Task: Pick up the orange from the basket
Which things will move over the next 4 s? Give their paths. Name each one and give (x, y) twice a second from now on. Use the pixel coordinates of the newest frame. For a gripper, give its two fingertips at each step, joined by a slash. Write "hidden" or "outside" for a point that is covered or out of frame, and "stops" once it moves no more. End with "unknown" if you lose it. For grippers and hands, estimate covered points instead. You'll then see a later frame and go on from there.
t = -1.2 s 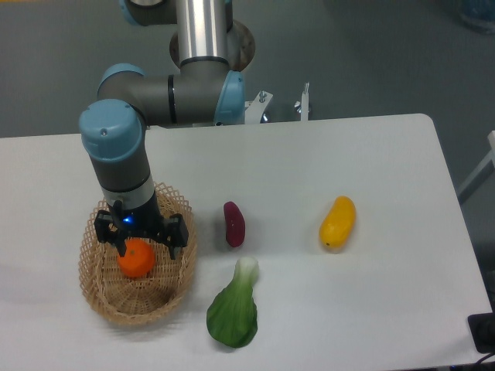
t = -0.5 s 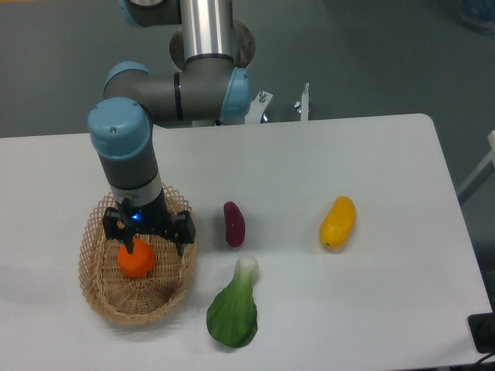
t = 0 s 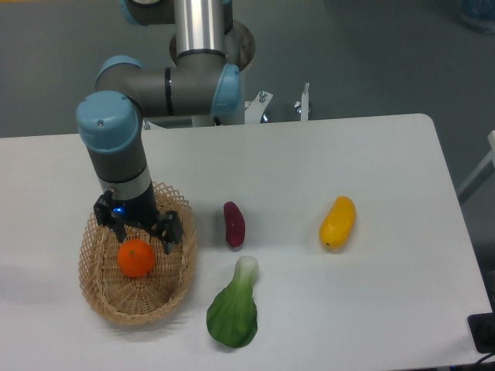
orange: (136, 259) (136, 259) (136, 259) (136, 259) (135, 259) (133, 259) (144, 257) (227, 241) (287, 230)
gripper: (168, 251)/(124, 240) (152, 249)/(114, 234) (146, 261)/(110, 243) (148, 262)/(113, 244) (149, 263)/(115, 246) (145, 262)/(120, 249) (147, 260)/(123, 249) (247, 242)/(220, 231) (311, 230)/(284, 220)

